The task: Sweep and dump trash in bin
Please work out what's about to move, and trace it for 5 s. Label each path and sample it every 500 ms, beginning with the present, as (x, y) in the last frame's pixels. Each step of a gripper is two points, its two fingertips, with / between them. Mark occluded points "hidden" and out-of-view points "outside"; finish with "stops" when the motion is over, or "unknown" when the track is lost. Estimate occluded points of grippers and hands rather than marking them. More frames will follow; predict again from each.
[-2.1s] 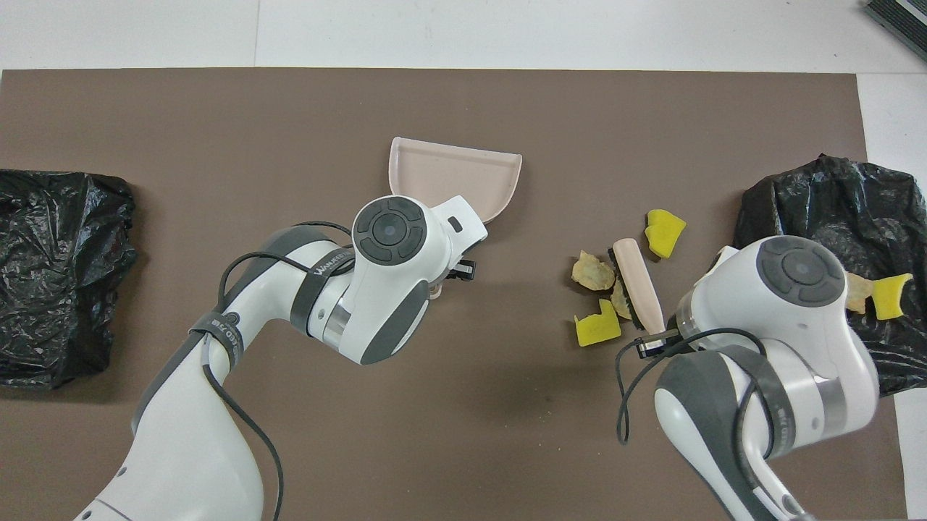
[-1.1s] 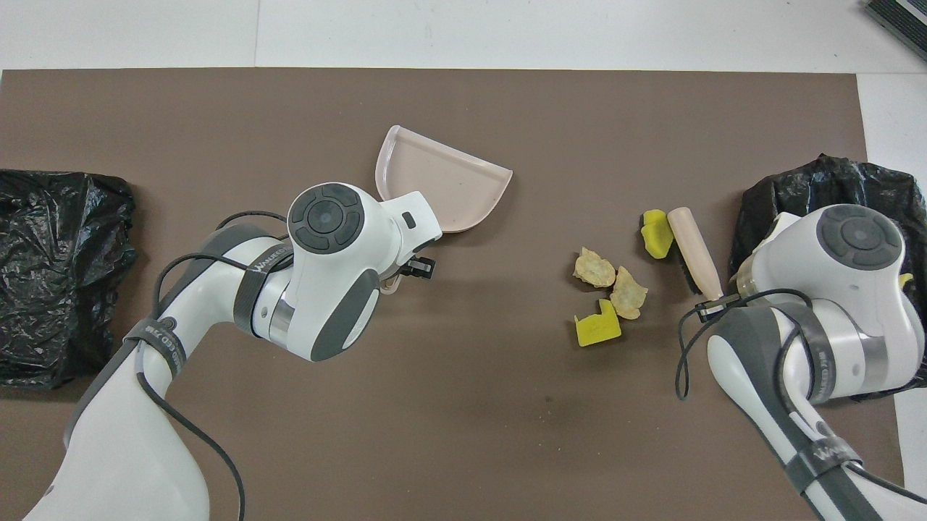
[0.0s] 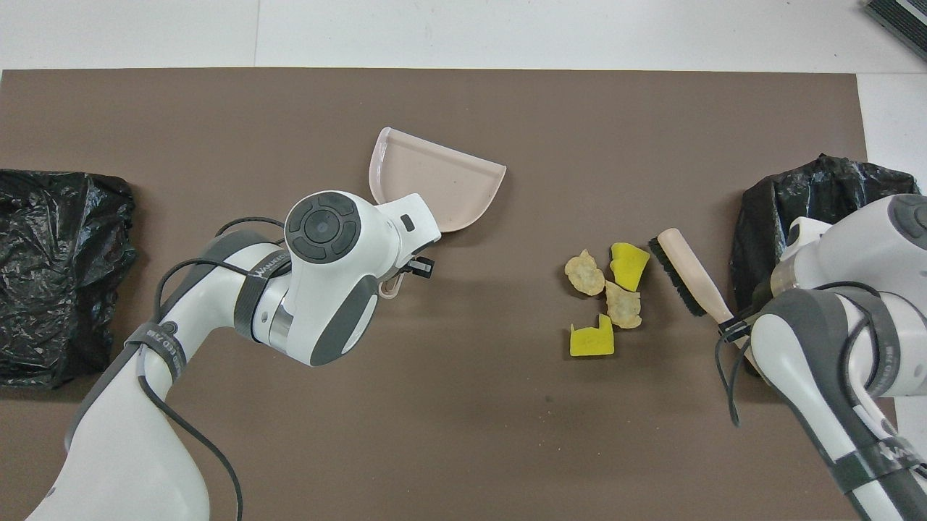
beige dustpan: (432, 194) (414, 194) (377, 249) (375, 289) (386, 303) stops
beige hand brush: (716, 302) (713, 316) (696, 339) (657, 346) (627, 346) (589, 344) (530, 336) (461, 332) (463, 327) (580, 310) (618, 288)
yellow sponge piece: (629, 265) (629, 265) (629, 265) (621, 263) (602, 258) (575, 248) (553, 235) (546, 232) (546, 232) (546, 232) (538, 233)
yellow sponge piece: (591, 339) (591, 339) (591, 339) (590, 340) (579, 344) (554, 352) (537, 359) hidden hidden (524, 357) (524, 357)
tan food scrap: (584, 272) (584, 272) (584, 272) (579, 273) (563, 278) (539, 283) (502, 277) (452, 273) (450, 270) stops
tan food scrap: (623, 305) (623, 305) (623, 305) (618, 304) (597, 305) (561, 309) (506, 308) (441, 305) stops
robot's left gripper: (408, 263)/(391, 258) (364, 255)/(350, 244) (291, 279)/(284, 261) (283, 310)/(280, 292) (304, 320)/(302, 302) stops
robot's right gripper: (740, 328)/(727, 334) (737, 343)/(723, 348) (715, 370)/(700, 372) (664, 375)/(649, 375) (635, 375)/(620, 373) (599, 373)/(584, 370) (539, 361)/(524, 359) (460, 366)/(445, 367) (471, 363)/(455, 363) (600, 336)/(583, 337) (641, 306)/(626, 309)

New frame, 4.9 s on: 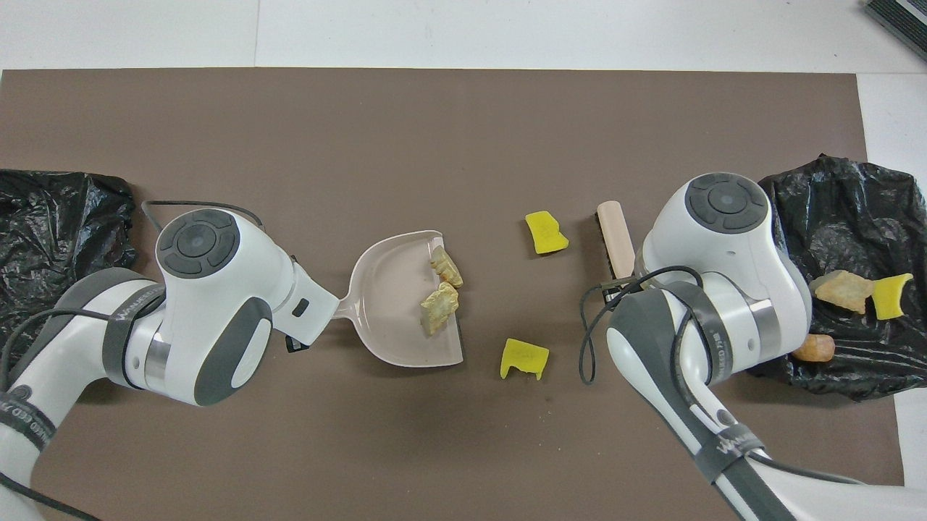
beige hand brush: (629, 287) (540, 300) (470, 325) (480, 336) (517, 370) (533, 411) (514, 420) (512, 346) (508, 316) (483, 318) (451, 323)
yellow sponge piece: (546, 232) (480, 245) (416, 260) (404, 262) (404, 259) (404, 256) stops
yellow sponge piece: (524, 357) (524, 357) hidden hidden hidden (524, 357) (518, 347) (491, 304) (473, 294) (449, 296) (428, 300)
tan food scrap: (446, 266) (446, 266) (395, 301) (381, 307) (382, 304) (382, 301) (383, 300) (387, 299) (388, 298) (387, 298) (379, 295)
tan food scrap: (439, 305) (439, 305) (425, 313) (425, 313) (426, 309) (426, 305) (427, 302) (431, 301) (429, 300) (423, 299) (412, 296)
robot's right gripper: (646, 307)/(630, 310) (563, 321)/(549, 326) (488, 354)/(474, 360) (494, 368)/(479, 372) (526, 397)/(510, 393) (540, 449)/(526, 440) (504, 457)/(492, 448) (511, 359)/(498, 352) (514, 352)/(500, 349) (487, 351)/(473, 351) (456, 355)/(441, 355)

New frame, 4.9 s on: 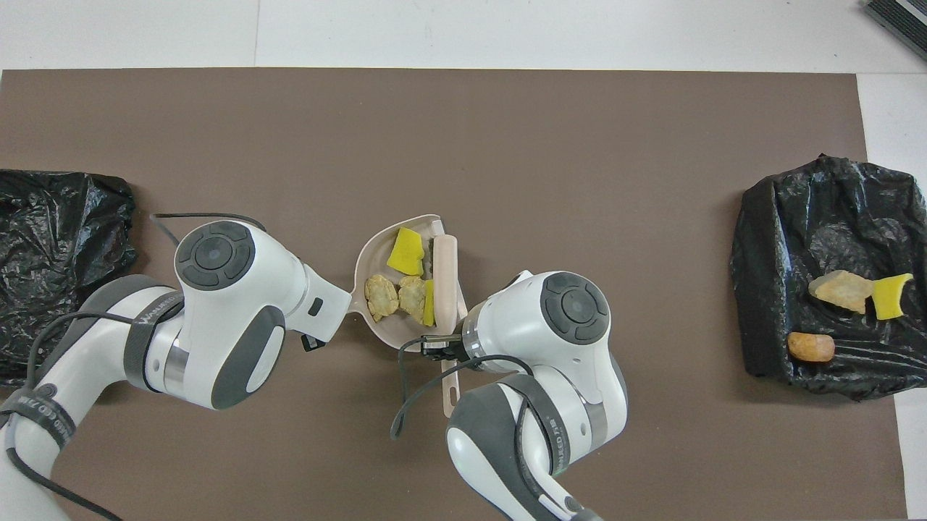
beige dustpan: (400, 288) (388, 272) (368, 251) (304, 210) (182, 191) (45, 209) (6, 278) (3, 308) hidden hidden hidden
beige hand brush: (448, 323) (474, 324) (480, 315) (493, 320) (462, 383) (430, 421) (418, 427) stops
yellow sponge piece: (406, 252) (392, 236) (362, 216) (291, 177) (164, 161) (26, 180) hidden hidden hidden hidden (0, 217)
yellow sponge piece: (427, 301) (434, 292) (419, 262) (363, 211) (248, 176) (92, 185) (17, 277) (5, 315) (20, 316) stops
tan food scrap: (380, 297) (372, 278) (351, 261) (288, 225) (170, 209) (26, 233) hidden hidden hidden hidden (3, 260)
tan food scrap: (413, 298) (409, 282) (389, 256) (330, 212) (212, 188) (53, 203) hidden hidden (1, 287) (11, 279) (23, 270)
robot's left gripper: (321, 320)/(316, 303) (322, 318)/(313, 302) (315, 310)/(303, 297) (255, 279)/(240, 269) (133, 271)/(115, 263) outside outside outside outside outside outside
robot's right gripper: (456, 354)/(441, 354) (483, 355)/(468, 356) (478, 346)/(463, 347) (508, 351)/(492, 350) (470, 420)/(454, 421) (439, 454)/(423, 455) (432, 458)/(414, 459) (453, 446)/(396, 448) (517, 392)/(450, 401) (608, 313)/(538, 330) (723, 255)/(654, 280)

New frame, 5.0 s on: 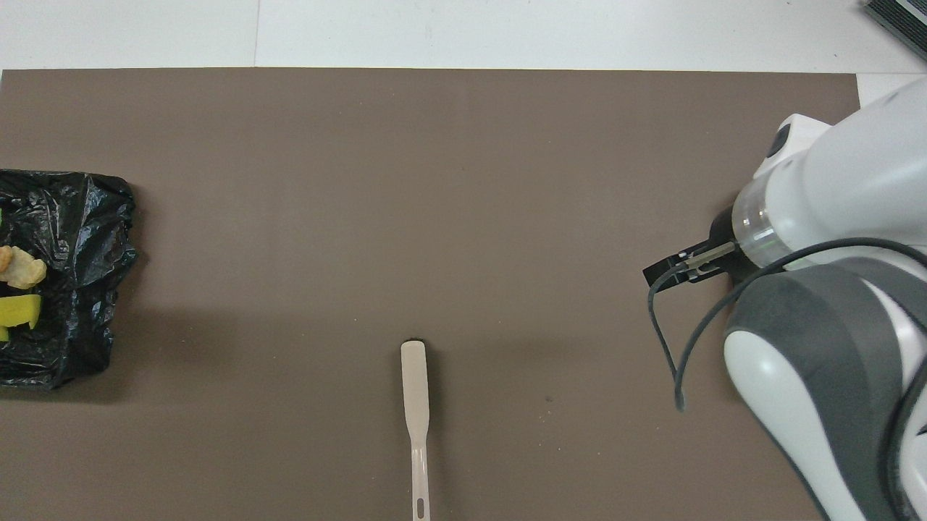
beige dustpan: hidden hidden (4, 239) (28, 225) (149, 194) (292, 177) (374, 170) (404, 170) (408, 177) (411, 185) (413, 188)
yellow sponge piece: (17, 311) (9, 331) (7, 316) (7, 316) (7, 316) hidden (7, 316) (7, 316) (7, 316) (7, 316) hidden
robot's left gripper: outside outside outside outside (58, 269)/(38, 253) (281, 261)/(260, 255) (372, 245)/(354, 243) (400, 246)/(382, 244) (406, 248)/(388, 247) (419, 249)/(387, 250) (382, 216)/(324, 222)
robot's right gripper: (727, 254)/(659, 279) (837, 233)/(761, 249) (905, 246)/(823, 248) (892, 258)/(811, 258) stops

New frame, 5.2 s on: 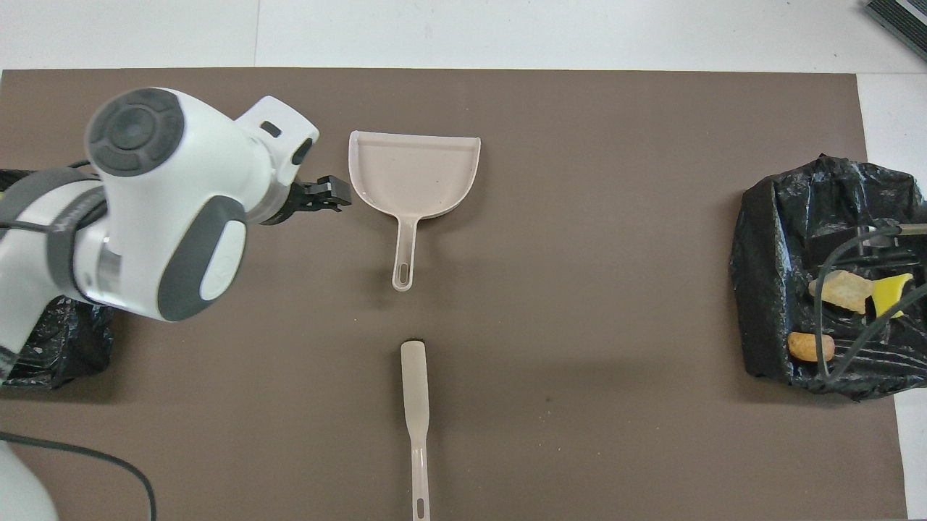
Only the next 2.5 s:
robot's left gripper: (336, 203)/(276, 214) (202, 212)/(132, 221) (140, 213)/(66, 222) (104, 232)/(20, 241) (101, 241)/(14, 249) (96, 244)/(9, 253)

